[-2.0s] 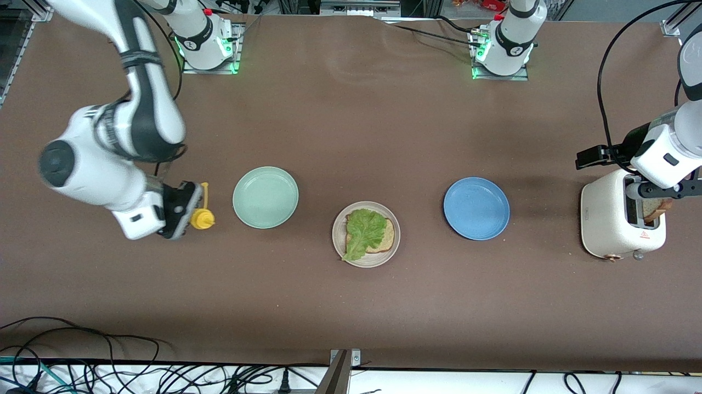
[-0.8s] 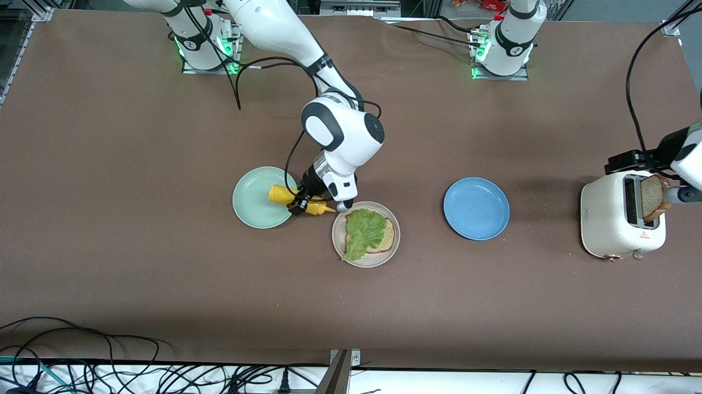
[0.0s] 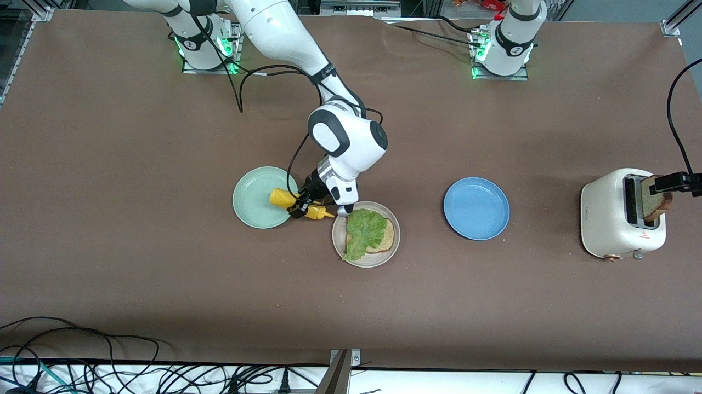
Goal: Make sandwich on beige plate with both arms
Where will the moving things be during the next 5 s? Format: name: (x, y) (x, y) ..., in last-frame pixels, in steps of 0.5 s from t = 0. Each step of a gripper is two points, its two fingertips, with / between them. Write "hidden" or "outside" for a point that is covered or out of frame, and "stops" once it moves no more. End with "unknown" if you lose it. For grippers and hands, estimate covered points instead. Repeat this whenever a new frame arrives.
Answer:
yellow mustard bottle: (297, 204) (239, 208) (183, 207) (134, 204) (143, 190) (153, 175) (173, 177) stops
slice of toast: (655, 198) (655, 198) (654, 198) (652, 197) (644, 196) (635, 195) (557, 181) (454, 177) (399, 192) (364, 206) (353, 220)
robot's left gripper: (652, 191)/(691, 193) (650, 201)/(687, 205) (642, 199)/(673, 202) (651, 200)/(658, 201) (663, 201)/(667, 201) (645, 194)/(650, 195) (568, 182)/(571, 183) (458, 182)/(460, 183) (404, 195)/(406, 196) (370, 208)/(372, 208) (360, 221)/(362, 220)
robot's right gripper: (287, 213)/(288, 210) (240, 220)/(242, 215) (166, 224)/(169, 218) (149, 208)/(150, 201) (158, 188)/(160, 182) (168, 183)/(170, 178) (186, 187)/(188, 182) (188, 189)/(192, 182) (181, 190)/(188, 173) (159, 188)/(169, 162) (117, 194)/(123, 163)

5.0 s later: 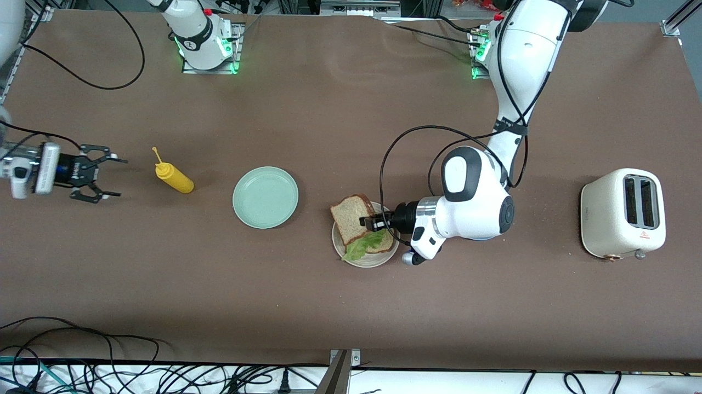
slice of toast: (353, 219) (354, 227) (353, 230) (356, 235) (359, 237) stops
robot's left gripper: (360, 220)/(362, 219) (362, 228)/(364, 227) (361, 232)/(364, 231) (366, 236)/(368, 235) (368, 242)/(380, 237) (374, 246)/(395, 239) (398, 246)/(422, 241) (437, 231)/(464, 229) (486, 225)/(517, 224) (528, 216)/(562, 219) (556, 189)/(592, 192)
robot's right gripper: (123, 193)/(130, 163) (66, 191)/(75, 159) (15, 169)/(39, 151) outside/(35, 139) (10, 141)/(53, 143) (14, 134)/(57, 136) (20, 138)/(62, 141) (20, 138)/(62, 141) (14, 135)/(57, 137) outside/(26, 116) (8, 141)/(53, 147)

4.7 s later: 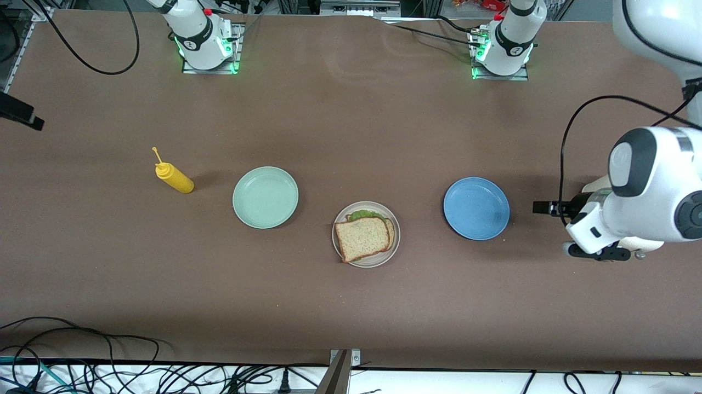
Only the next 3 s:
robot's left gripper: (535, 208)/(570, 211) (569, 180)/(606, 182) (601, 152)/(644, 154) (593, 151)/(635, 154) stops
robot's right gripper: outside/(39, 126) (8, 142)/(53, 148) (13, 146)/(55, 155) (14, 146)/(56, 156) (17, 148)/(59, 158) stops

